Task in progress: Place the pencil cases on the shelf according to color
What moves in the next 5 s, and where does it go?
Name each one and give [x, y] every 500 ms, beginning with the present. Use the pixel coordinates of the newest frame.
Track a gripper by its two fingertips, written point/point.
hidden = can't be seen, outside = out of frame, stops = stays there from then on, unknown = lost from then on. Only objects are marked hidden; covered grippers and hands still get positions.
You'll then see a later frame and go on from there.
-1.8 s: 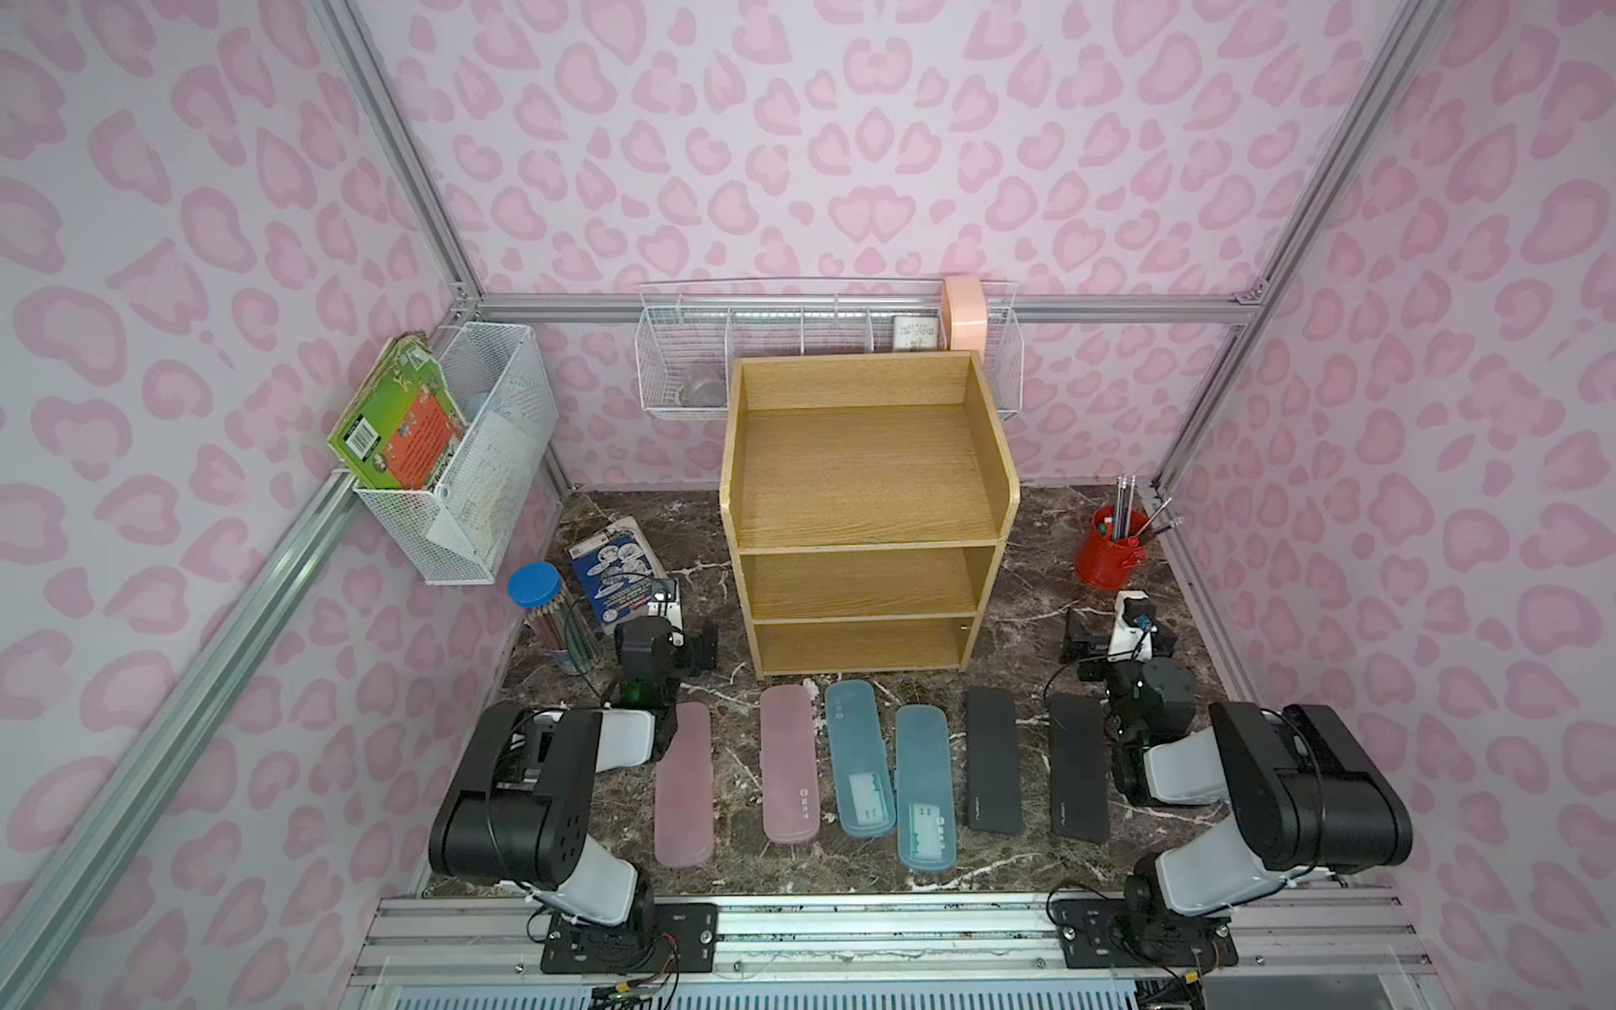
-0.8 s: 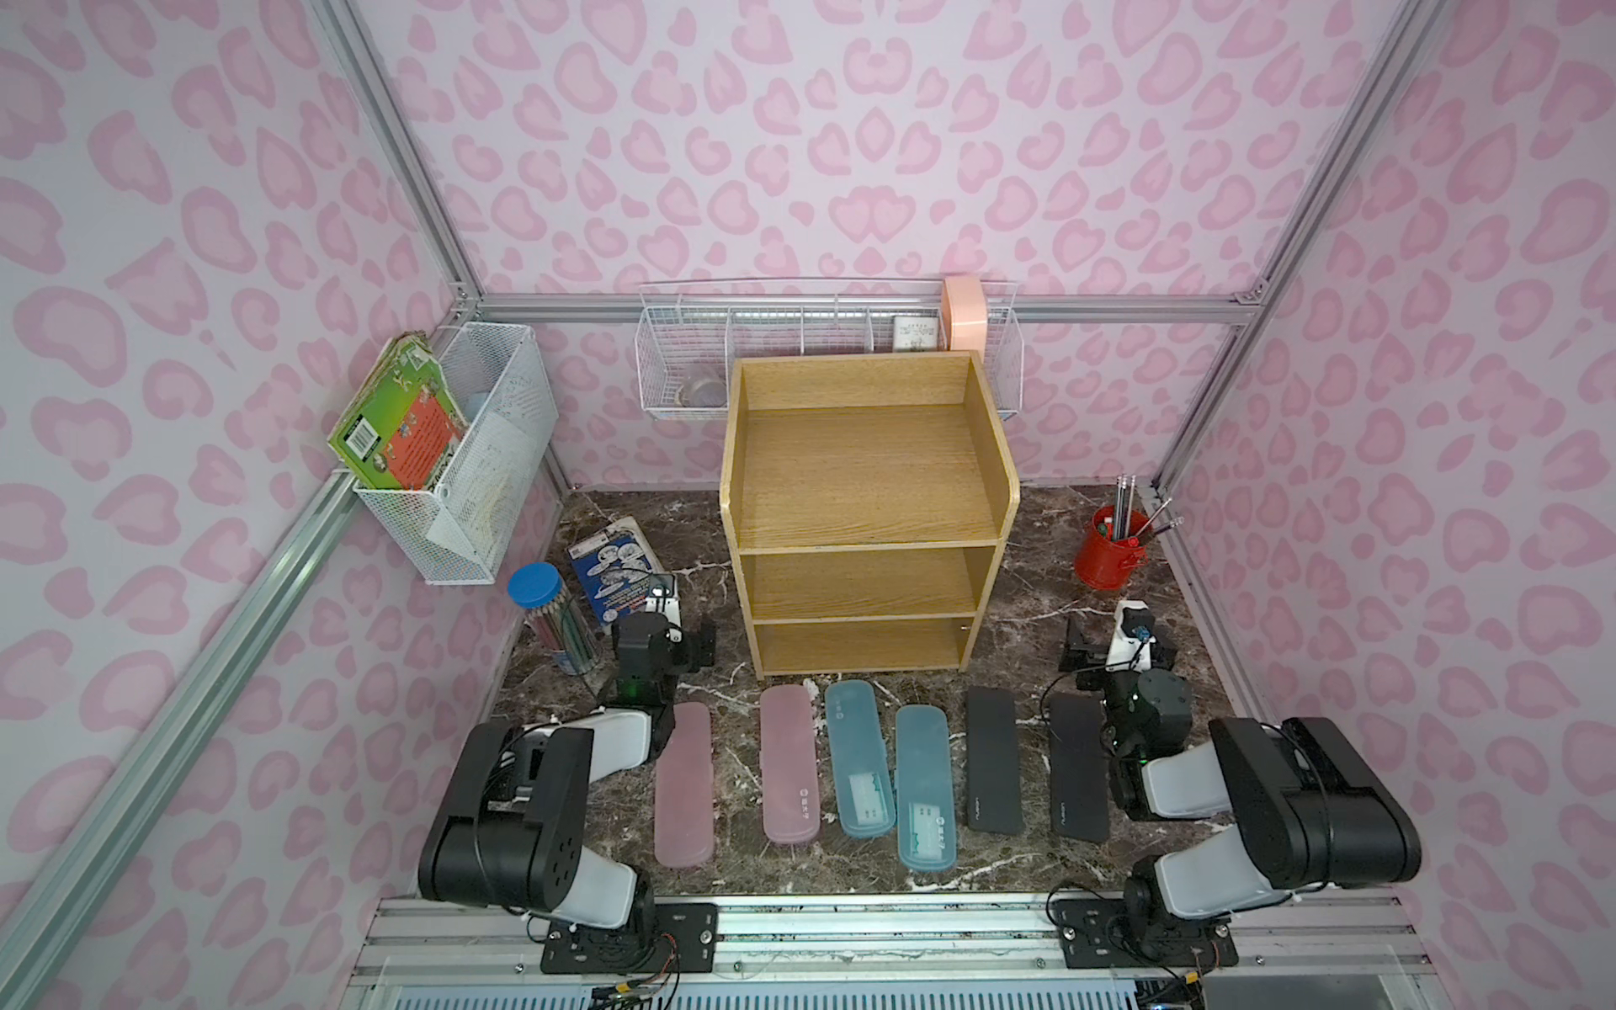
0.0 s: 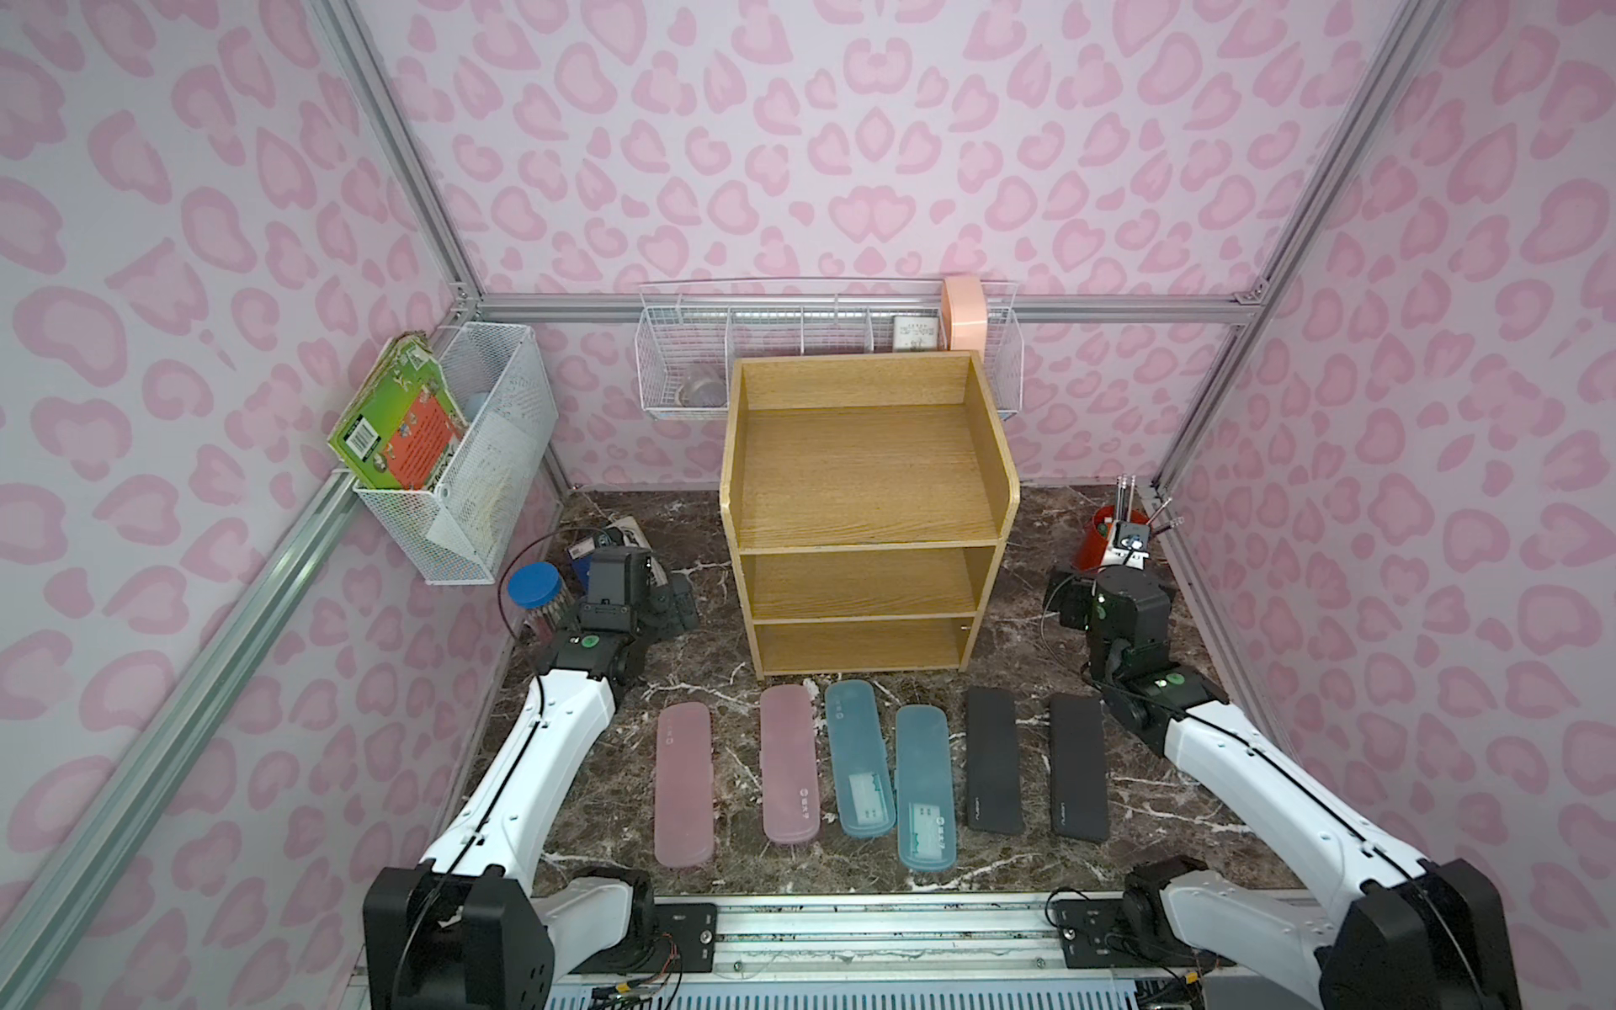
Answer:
black pencil case: [1078, 765] [1078, 765] [1078, 765] [1078, 765] [1078, 765] [1076, 765] [1074, 765] [1059, 751] [1018, 734] [961, 732] [963, 675]
robot's left gripper: [617, 614]/[681, 594] [648, 673]/[714, 652] [682, 703]/[745, 685] [699, 700]/[759, 682] [704, 698]/[763, 680] [706, 697]/[764, 679] [707, 699]/[765, 681] [705, 696]/[764, 678] [701, 682]/[761, 665] [698, 673]/[758, 653] [694, 659]/[755, 639]
robot's right gripper: [1067, 560]/[1137, 579] [1018, 677]/[1083, 697] [1058, 743]/[1122, 781] [1049, 751]/[1110, 788] [1040, 768]/[1102, 801] [1010, 784]/[1073, 809] [1018, 800]/[1074, 827] [1022, 791]/[1065, 813] [991, 773]/[1038, 788] [931, 803]/[981, 802] [927, 760]/[975, 756]

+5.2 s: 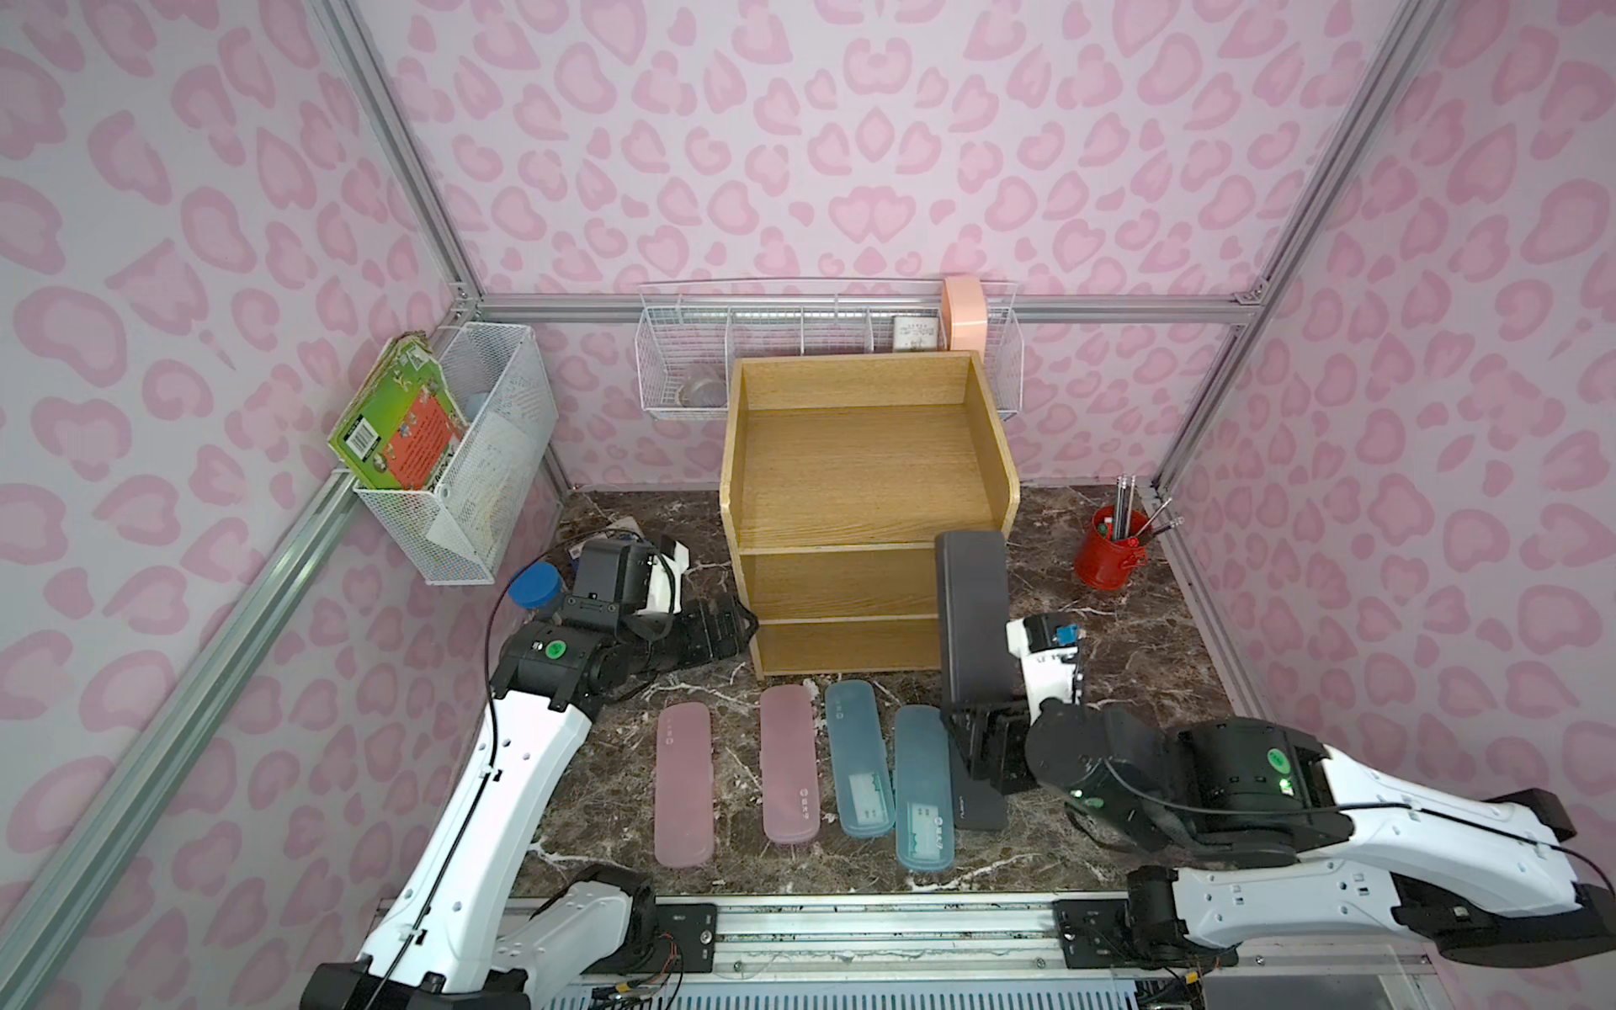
black pencil case: [977, 641] [1018, 475] [970, 454] [933, 450] [922, 467] stops
robot's left gripper: [695, 642]/[757, 623] [701, 594]/[763, 579] [700, 582]/[763, 574] [703, 590]/[765, 586] [708, 599]/[769, 595] [709, 612]/[769, 608] [697, 661]/[758, 651] [685, 701]/[749, 690] stops
robot's right gripper: [946, 707]/[993, 706] [983, 539]/[1031, 547] [925, 483]/[972, 487] [913, 502]/[961, 506] [903, 500]/[962, 506] [890, 538]/[969, 529] [953, 620]/[1027, 618] [944, 738]/[1010, 736] [957, 788]/[1021, 793] [981, 772]/[1041, 786] [968, 766]/[1030, 775]

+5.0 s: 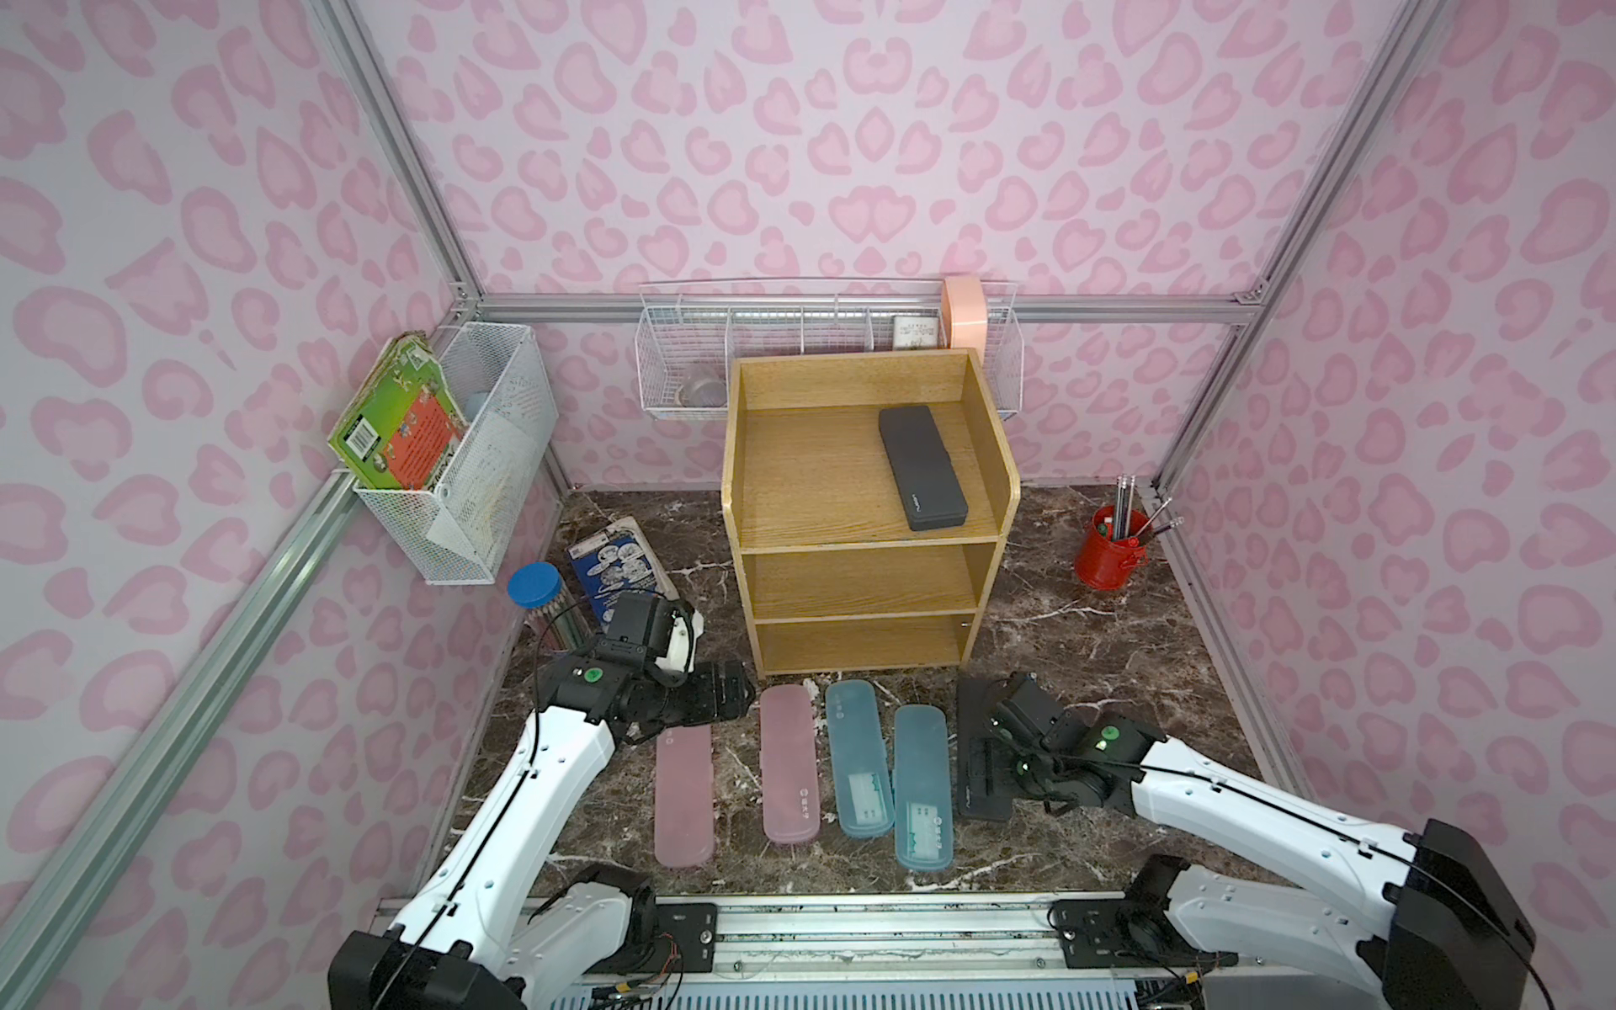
black pencil case: [985, 747] [985, 747] [985, 747] [985, 747] [982, 751] [977, 757] [937, 773] [886, 715] [886, 557] [845, 435] [822, 444]
robot's left gripper: [692, 706]/[754, 694] [692, 708]/[754, 694] [692, 709]/[754, 695] [691, 709]/[754, 695] [692, 709]/[754, 696] [692, 709]/[754, 695] [690, 701]/[752, 688] [683, 626]/[748, 615] [669, 577]/[738, 574] [674, 601]/[741, 599] [680, 602]/[746, 602]
robot's right gripper: [968, 766]/[1030, 775] [957, 775]/[1019, 781] [969, 778]/[1031, 786] [961, 790]/[1021, 795] [969, 803]/[1014, 805] [964, 812]/[1010, 814] [929, 838]/[977, 831] [875, 787]/[924, 771] [861, 613]/[910, 607] [816, 492]/[865, 492] [795, 496]/[851, 498]

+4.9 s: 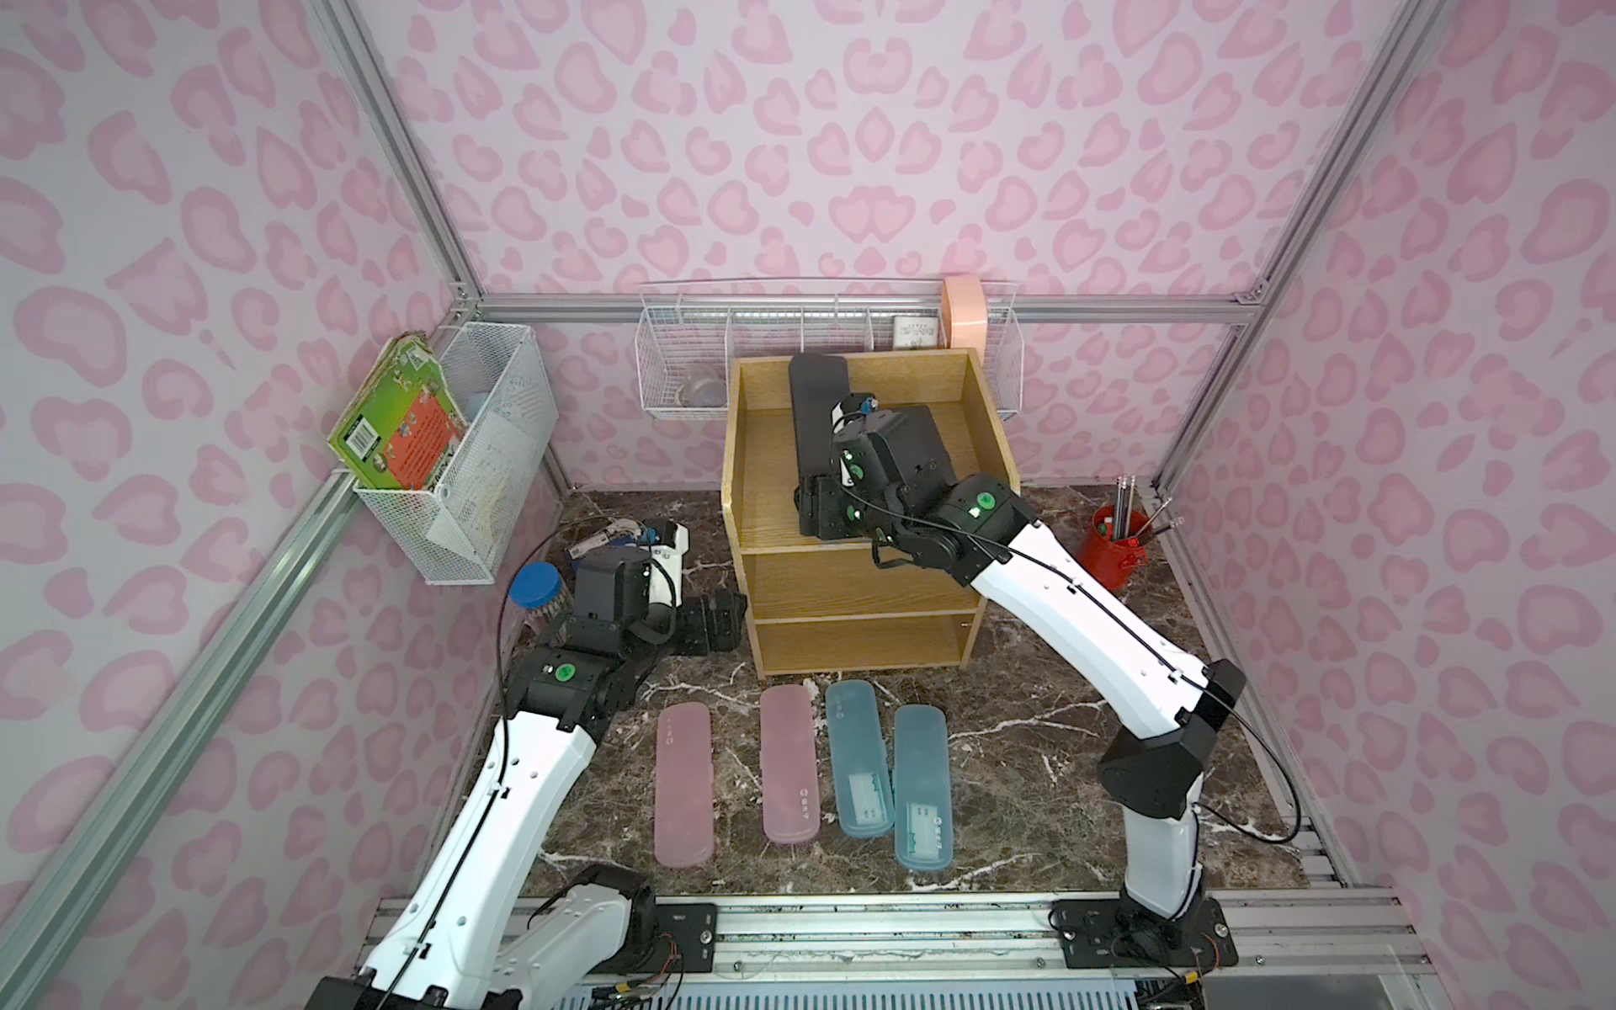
blue pencil case: [924, 788] [924, 788] [924, 788] [924, 788] [924, 788] [935, 785] [942, 783] [942, 783] [935, 780] [928, 743] [938, 665]
robot's left gripper: [679, 602]/[745, 601] [687, 605]/[752, 605] [692, 621]/[754, 615] [692, 677]/[753, 664] [693, 682]/[754, 667] [696, 682]/[757, 668] [697, 683]/[758, 668] [699, 684]/[760, 669] [701, 684]/[761, 670] [692, 677]/[755, 667] [691, 676]/[754, 666]
robot's right gripper: [796, 491]/[849, 494] [776, 494]/[844, 491] [844, 577]/[917, 563] [886, 733]/[952, 720] [889, 804]/[951, 798] [893, 812]/[957, 808] [926, 800]/[991, 800] [922, 836]/[985, 832] [928, 834]/[971, 830] [909, 804]/[959, 801] [917, 728]/[967, 731]

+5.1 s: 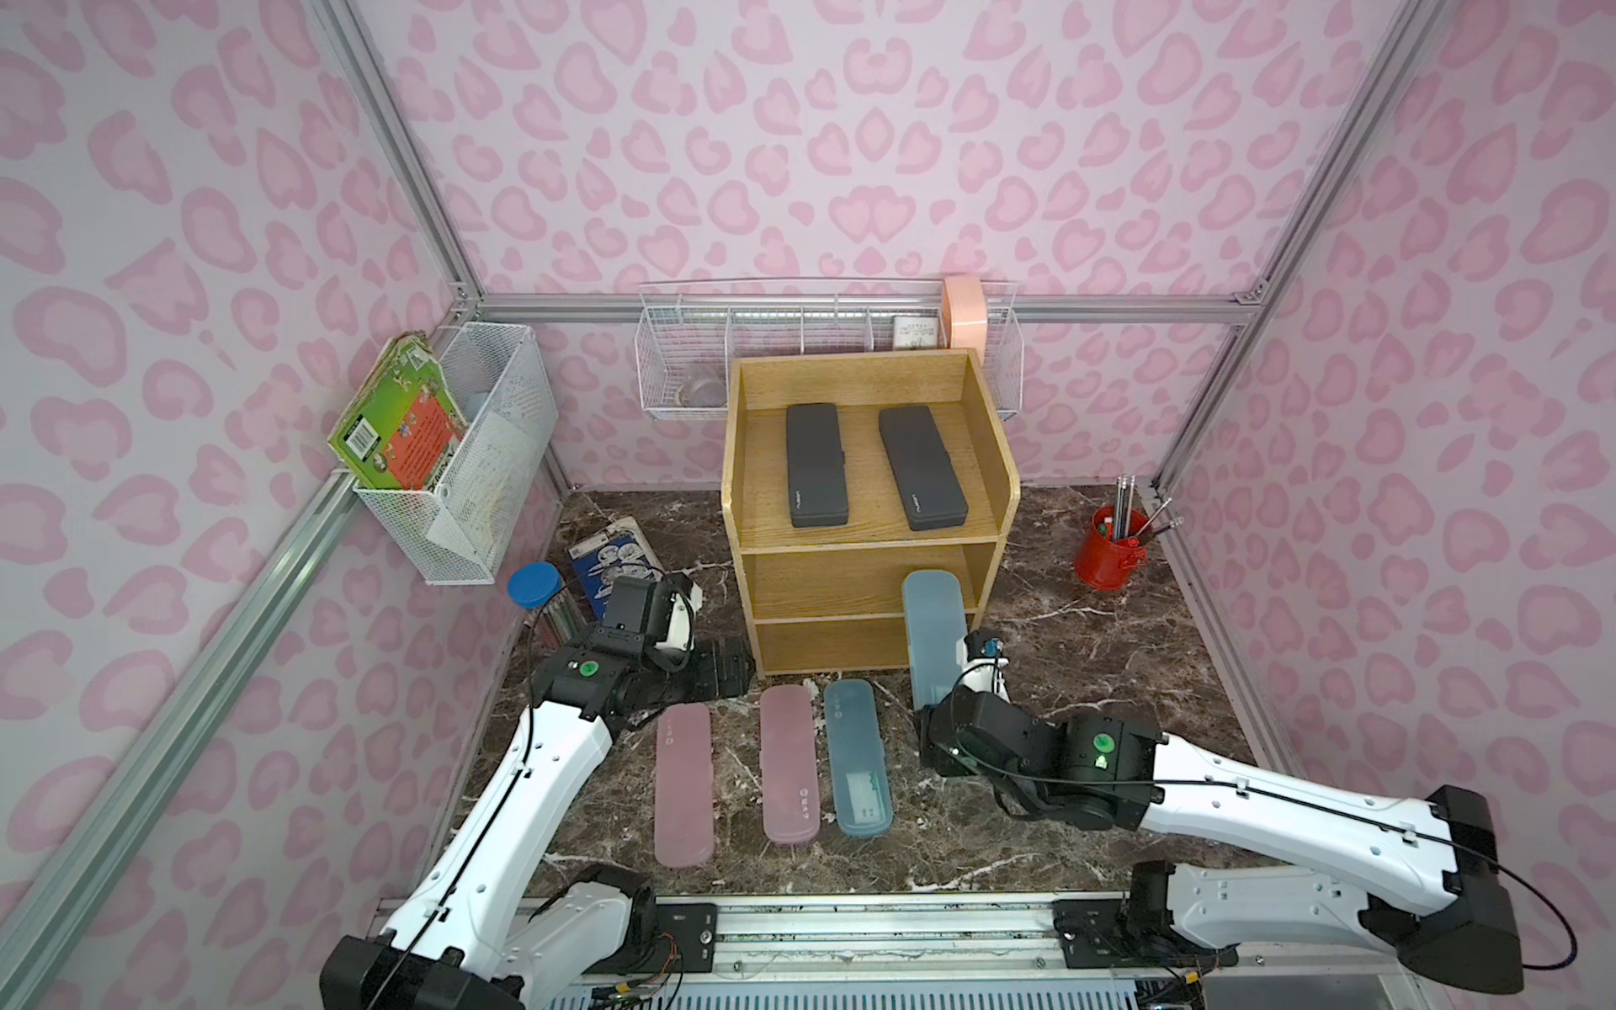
blue pencil case: [939, 654] [927, 591] [917, 578] [917, 578] [917, 578] [912, 558] stops
robot's right gripper: [918, 714]/[967, 718] [905, 634]/[951, 639] [897, 627]/[949, 632] [895, 625]/[949, 631] [903, 672]/[939, 673] [915, 630]/[933, 633] [906, 638]/[933, 641] [877, 740]/[934, 742] [821, 795]/[888, 790] [846, 800]/[911, 798] [835, 803]/[900, 793]

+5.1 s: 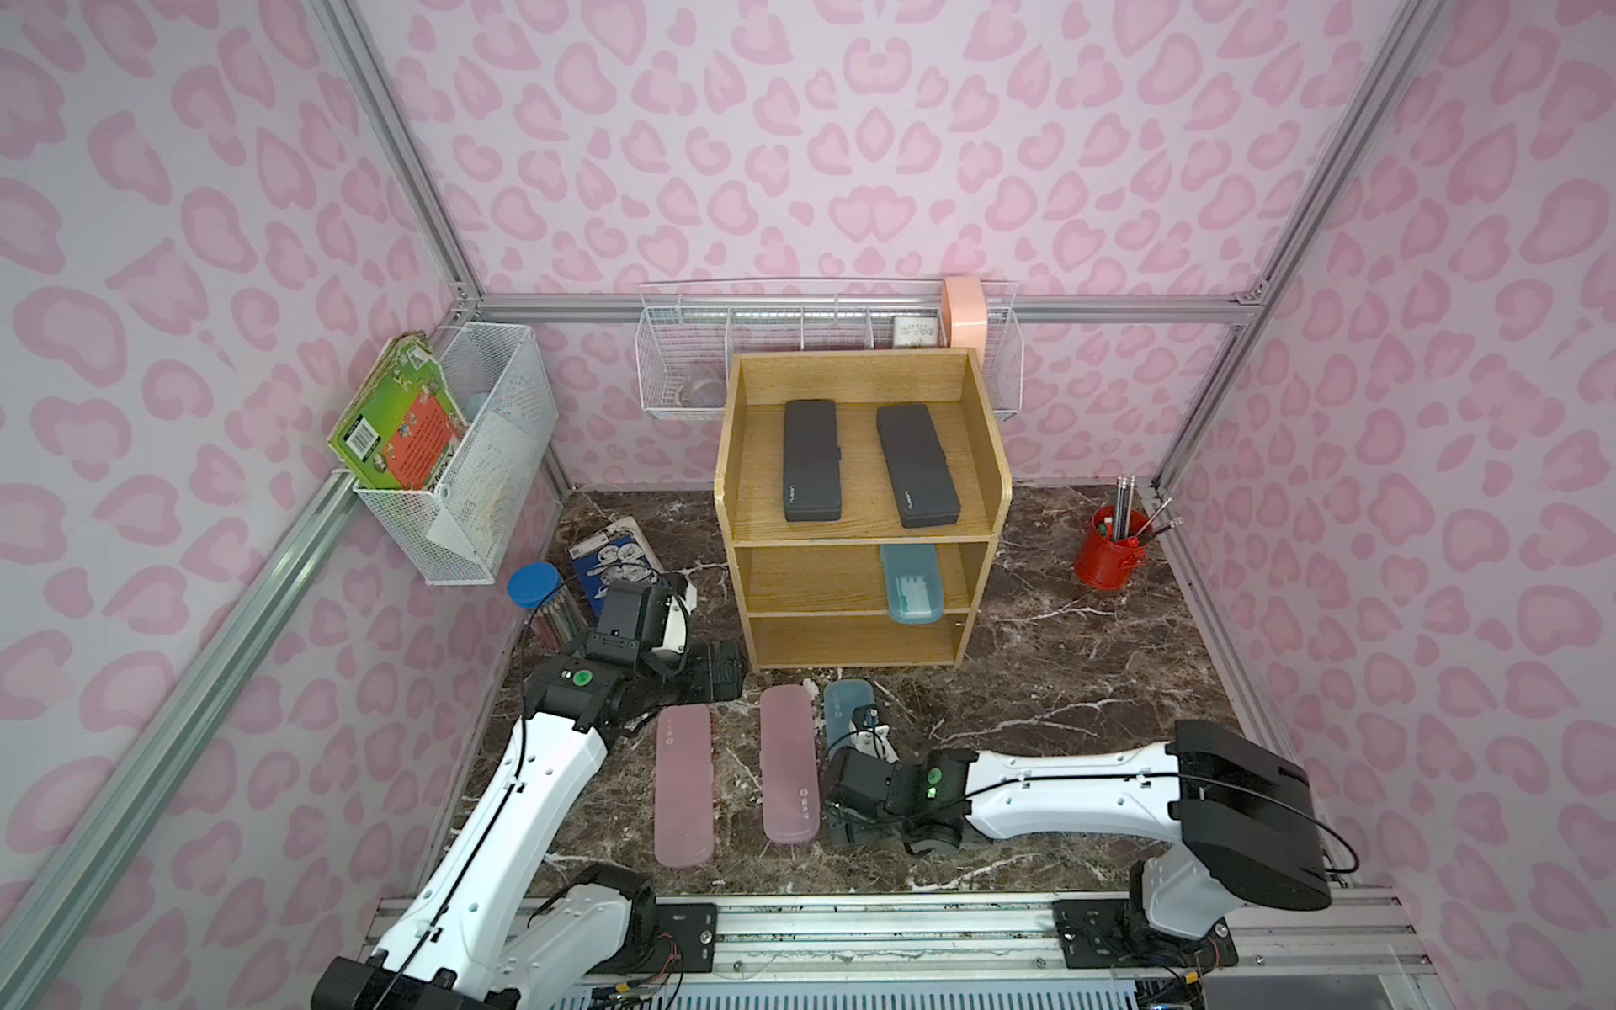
blue pencil case: [858, 757] [856, 757] [858, 755] [853, 674] [827, 602] [808, 579] [808, 581] [807, 570] [805, 550] stops
robot's left gripper: [682, 672]/[747, 666] [682, 672]/[747, 666] [679, 673]/[744, 667] [682, 675]/[747, 668] [691, 677]/[754, 670] [703, 681]/[764, 672] [697, 676]/[759, 668] [690, 675]/[753, 667] [679, 668]/[744, 661] [674, 714]/[737, 691] [666, 751]/[730, 722]
robot's right gripper: [831, 805]/[895, 794] [848, 809]/[895, 801] [848, 817]/[896, 809] [835, 737]/[885, 734] [800, 629]/[847, 633] [787, 625]/[844, 630] [795, 666]/[849, 667] [811, 634]/[832, 637] [788, 698]/[840, 697] [746, 763]/[808, 760] [810, 775]/[872, 774]

